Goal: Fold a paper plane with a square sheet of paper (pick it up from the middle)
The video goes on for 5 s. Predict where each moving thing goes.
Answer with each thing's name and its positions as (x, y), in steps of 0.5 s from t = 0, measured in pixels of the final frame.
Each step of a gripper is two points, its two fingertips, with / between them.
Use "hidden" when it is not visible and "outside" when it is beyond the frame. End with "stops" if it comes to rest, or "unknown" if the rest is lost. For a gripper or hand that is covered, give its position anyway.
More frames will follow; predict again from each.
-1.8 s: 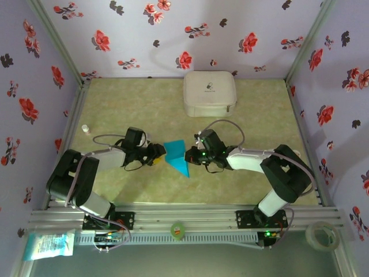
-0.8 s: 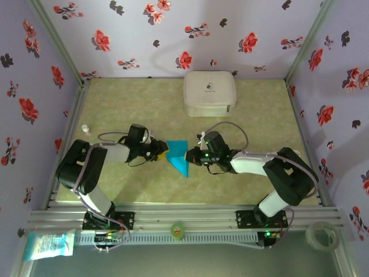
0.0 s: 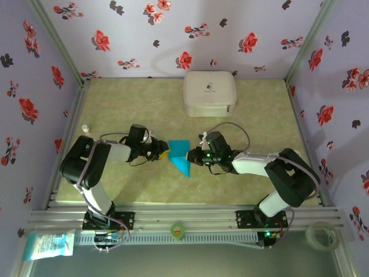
blue folded paper: (180, 156) (180, 156) (180, 156) (179, 155) (175, 156) (170, 156) stops
robot's left gripper: (168, 152)/(170, 149) (168, 152)/(171, 148) (169, 152)/(171, 148) (170, 150)/(170, 150) (165, 147)/(165, 147) (161, 147)/(161, 147) (161, 148)/(161, 148) (161, 148)/(161, 148) (158, 151)/(162, 146) (159, 150)/(160, 149) (160, 149)/(160, 149)
robot's right gripper: (187, 157)/(187, 157) (187, 156)/(187, 156) (187, 155)/(187, 155) (187, 155)/(187, 155) (192, 153)/(197, 155) (179, 171)/(184, 167) (174, 170)/(180, 165) (177, 166)/(178, 164) (179, 165)/(179, 165) (180, 166)/(181, 165) (181, 167)/(183, 165)

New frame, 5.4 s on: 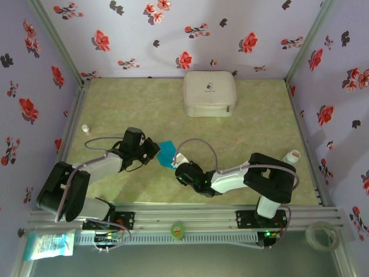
robot's left gripper: (160, 149)/(160, 149) (160, 149)/(160, 149) (155, 149)/(159, 145) (152, 151)/(156, 146) (157, 150)/(163, 143) (160, 148)/(165, 142) (163, 146)/(163, 146) (163, 145)/(163, 145) (159, 147)/(164, 142) (156, 150)/(161, 143) (156, 152)/(160, 147)

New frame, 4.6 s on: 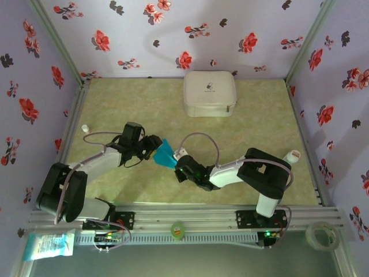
robot's right gripper: (178, 165)/(178, 165) (177, 166)/(178, 164) (176, 166)/(179, 164) (174, 165)/(177, 162) (174, 165)/(177, 163) (175, 164)/(178, 162) (177, 163)/(177, 162) (176, 163)/(176, 163) (173, 163)/(173, 163) (170, 162)/(170, 162) (169, 162)/(169, 162)

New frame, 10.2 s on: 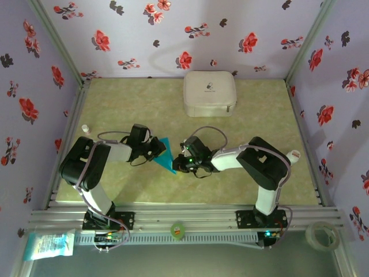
robot's right gripper: (173, 168)/(174, 168) (174, 170)/(175, 171) (176, 173)/(177, 173) (178, 168)/(182, 169) (166, 162)/(167, 162) (168, 167)/(168, 167) (171, 172)/(172, 173) (179, 177)/(180, 177) (182, 164)/(183, 164) (176, 160)/(177, 160) (168, 157)/(168, 157)

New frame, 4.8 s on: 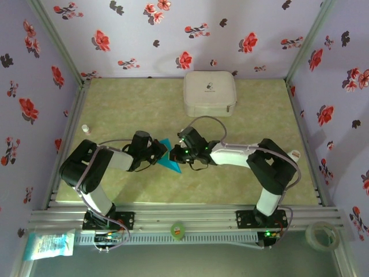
robot's left gripper: (167, 150)/(168, 150) (168, 150)/(168, 150) (168, 150)/(168, 150) (168, 146)/(169, 145) (168, 147)/(168, 147) (170, 151)/(170, 151) (166, 153)/(167, 152) (163, 149)/(163, 148) (154, 140)/(154, 139) (158, 133)/(159, 132) (167, 152)/(168, 151)

